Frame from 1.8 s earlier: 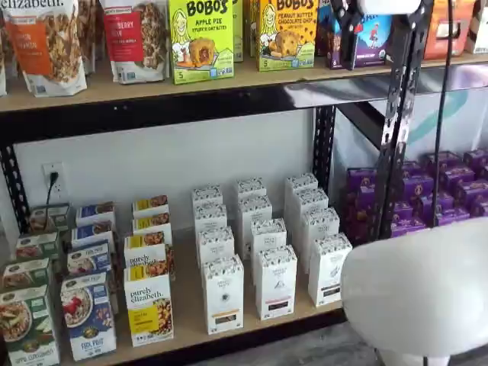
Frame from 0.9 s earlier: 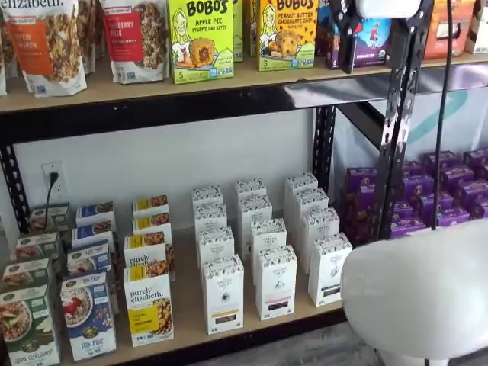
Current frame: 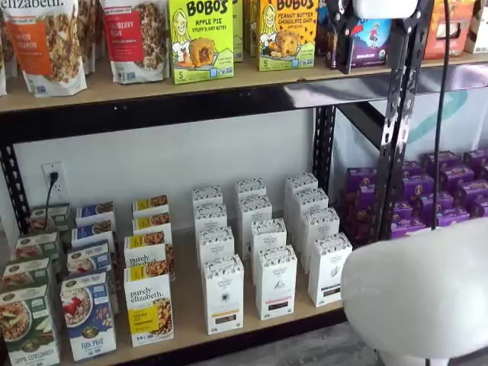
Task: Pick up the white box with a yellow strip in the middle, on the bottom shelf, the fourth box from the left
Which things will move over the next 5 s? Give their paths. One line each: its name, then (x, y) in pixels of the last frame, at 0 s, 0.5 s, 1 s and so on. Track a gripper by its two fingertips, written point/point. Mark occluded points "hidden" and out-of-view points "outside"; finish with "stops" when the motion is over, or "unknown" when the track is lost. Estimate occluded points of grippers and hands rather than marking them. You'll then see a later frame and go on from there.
robot gripper: (345, 73)/(400, 69) (345, 73)/(400, 69) (345, 74)/(400, 69) (344, 75)/(399, 70) (343, 76)/(398, 71) (342, 77)/(396, 72) (340, 77)/(394, 72) (338, 76)/(393, 72) stops

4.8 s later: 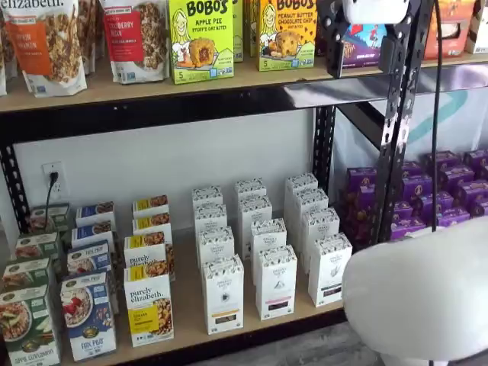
robot gripper: (335, 77)/(390, 72) (336, 78)/(390, 73) (337, 79)/(391, 74) (336, 79)/(390, 74) (332, 83)/(386, 80) (326, 103)/(379, 99) (312, 135)/(361, 130) (300, 158)/(346, 153) (284, 185)/(328, 180) (269, 207)/(311, 201) (252, 230)/(294, 223)

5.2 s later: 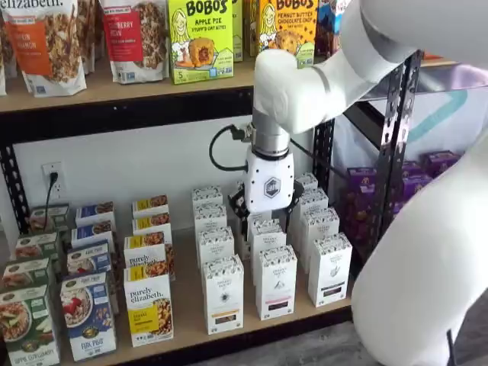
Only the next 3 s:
robot gripper: (245, 239)/(287, 233) (236, 253)/(278, 247) (238, 260)/(276, 253) (239, 267)/(274, 260) (237, 270)/(270, 263) (231, 267)/(263, 260) (226, 265)/(257, 258)

